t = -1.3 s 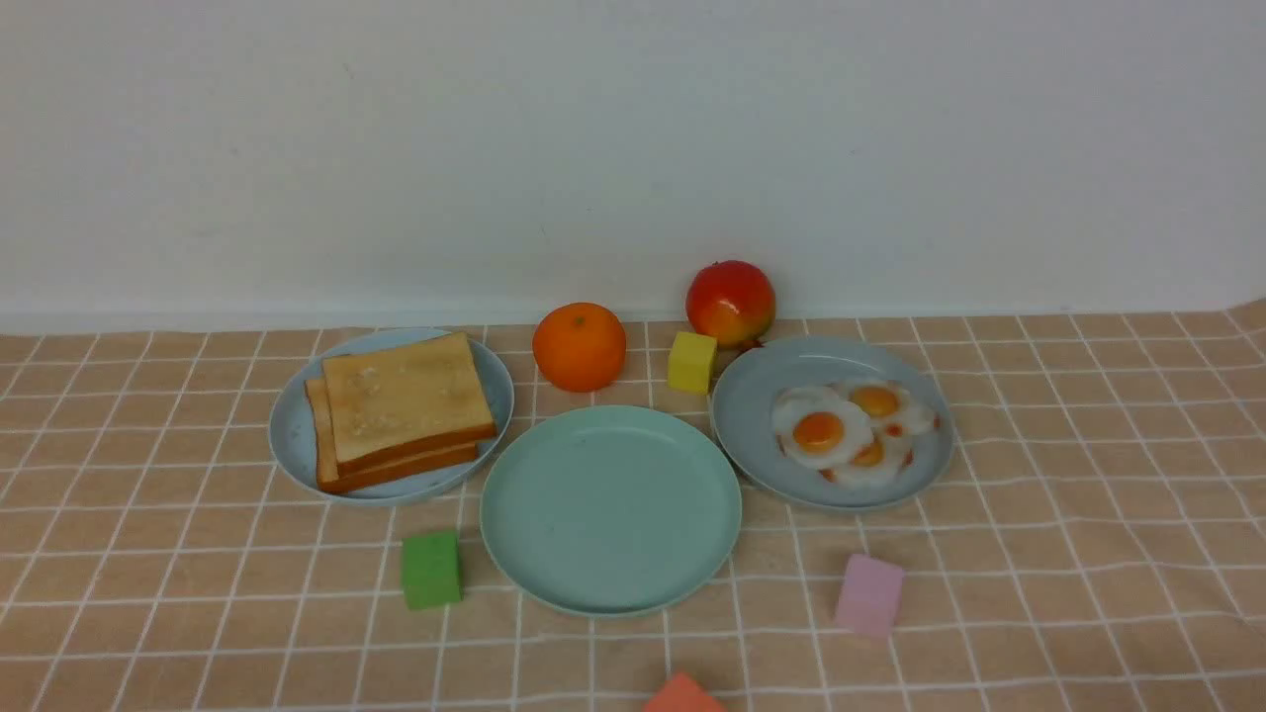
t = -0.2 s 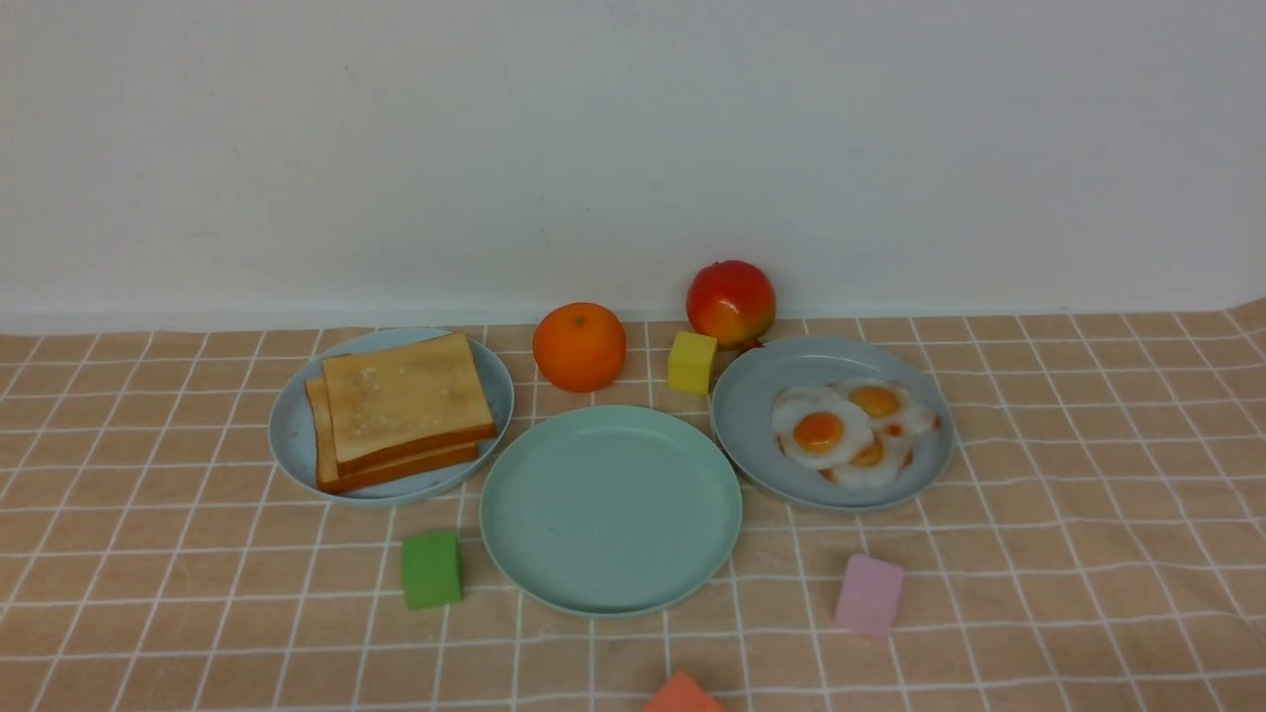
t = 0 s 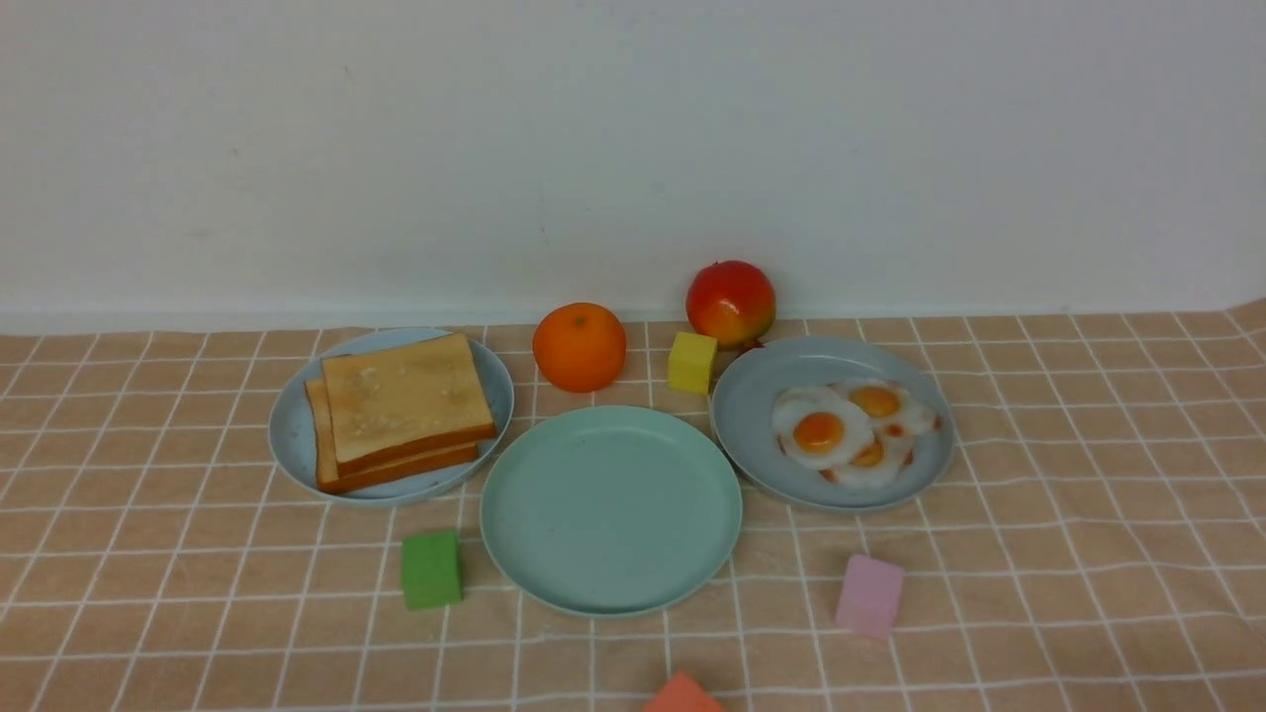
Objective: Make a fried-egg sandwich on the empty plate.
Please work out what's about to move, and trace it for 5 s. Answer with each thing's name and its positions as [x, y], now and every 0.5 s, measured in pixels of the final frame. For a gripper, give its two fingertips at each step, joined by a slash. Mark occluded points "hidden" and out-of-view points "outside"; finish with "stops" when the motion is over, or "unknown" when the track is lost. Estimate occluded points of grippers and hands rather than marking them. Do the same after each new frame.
toast slice: [408, 401] [408, 401] [408, 401] [408, 401] [408, 401] [408, 401] [408, 401] [408, 401] [461, 429] [529, 464] [596, 499]
robot's left gripper: outside outside outside outside outside [124, 433]/[166, 403] [286, 413]/[320, 393] [322, 427]/[354, 412] [344, 433]/[346, 432] [431, 364]/[434, 363] [535, 504]/[537, 503]
robot's right gripper: outside outside outside outside outside outside [1127, 502]/[1170, 506] [1124, 523]/[1167, 525] [1126, 537]/[1168, 539] [1127, 547]/[1170, 548] [1130, 548]/[1173, 548]

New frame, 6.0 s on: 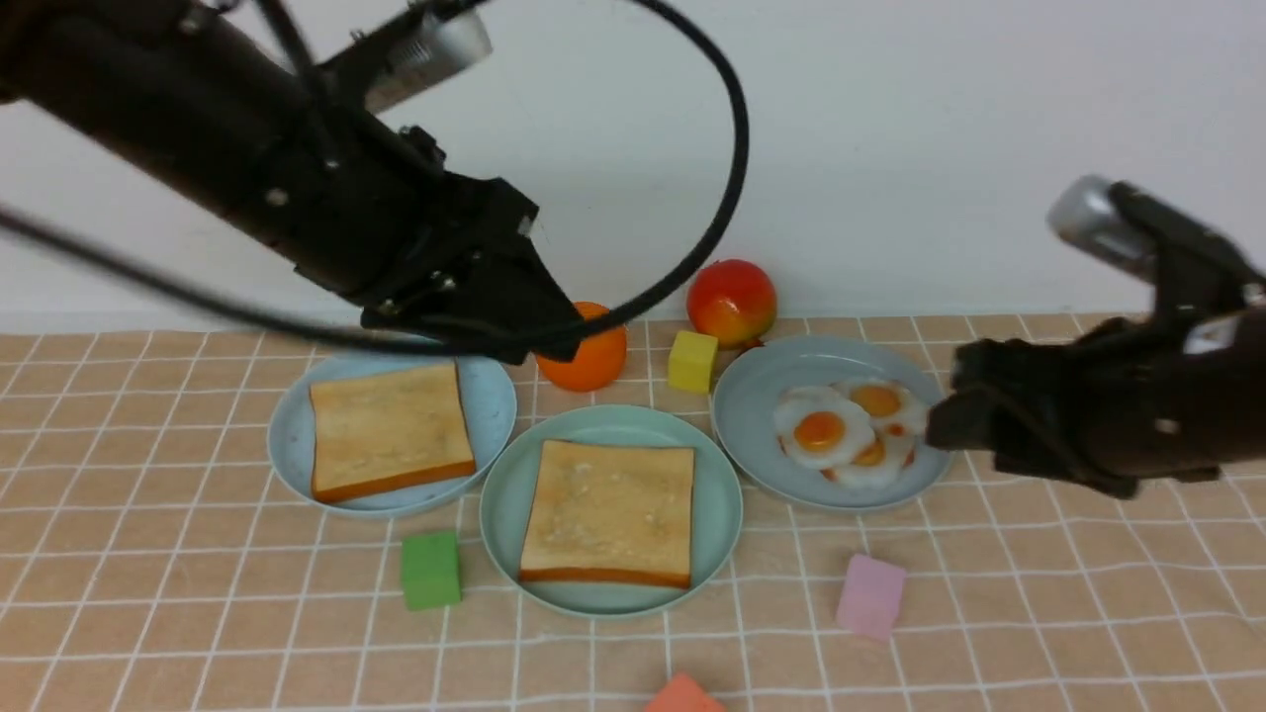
toast slice: [390, 429] [390, 429] [390, 429] [390, 429] [390, 429] [390, 429] [390, 429] [390, 429] [390, 429] [390, 429] [402, 380]
fried egg: [821, 427] [821, 427] [821, 427] [819, 426] [787, 407] [675, 442] [618, 483] [626, 499] stops
robot's left gripper: [528, 346]/[572, 343] [615, 507]/[615, 507] [607, 502]/[607, 502] [599, 503]/[599, 503] [360, 499]/[361, 499] [270, 631]/[274, 633] [272, 641]/[279, 644] [355, 544]/[363, 546] [297, 434]/[305, 431] [301, 432]/[344, 411] [329, 453]/[347, 448]
robot's right gripper: [935, 429]/[996, 450] [878, 387]/[926, 412] [850, 408]/[891, 434] [852, 430]/[867, 441] [862, 388]/[871, 394] [646, 433]/[656, 438] [651, 460]/[696, 474] [830, 361]/[883, 352] [1000, 379]/[1020, 358] [1115, 375]/[1115, 375] [1077, 451]/[1078, 450]

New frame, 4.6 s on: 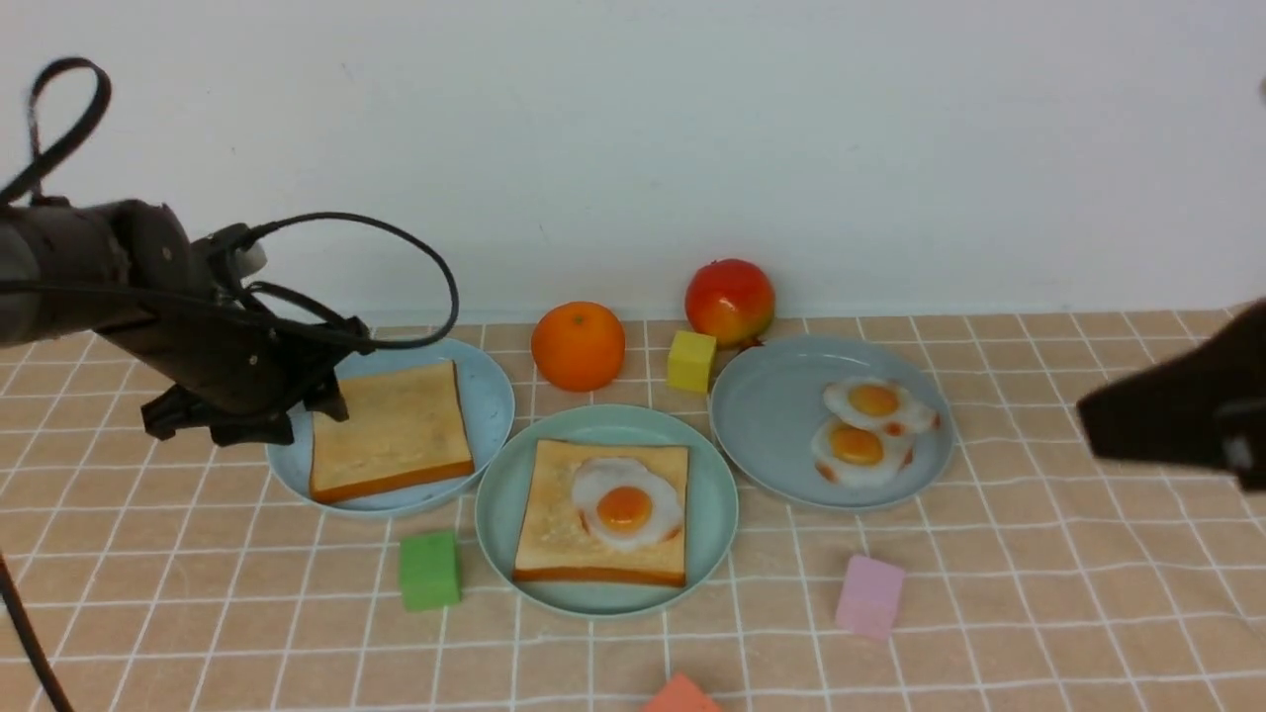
toast slice: [390, 429] [405, 367] [438, 352] [500, 408] [562, 463] [599, 496] stops
robot's left gripper: [298, 429]/[347, 409] [332, 441]/[336, 440] [483, 366]/[486, 366] [564, 472]/[567, 472] [526, 477]/[554, 474] [476, 407]/[527, 405] [391, 609]/[392, 609] outside [197, 703]/[197, 703] outside outside
robot's right gripper: [1093, 423]/[1093, 423] [1075, 452]/[1076, 451] [1075, 458]/[1077, 457] [1084, 489]/[1087, 487] [1081, 467]/[1086, 464] outside outside outside stops

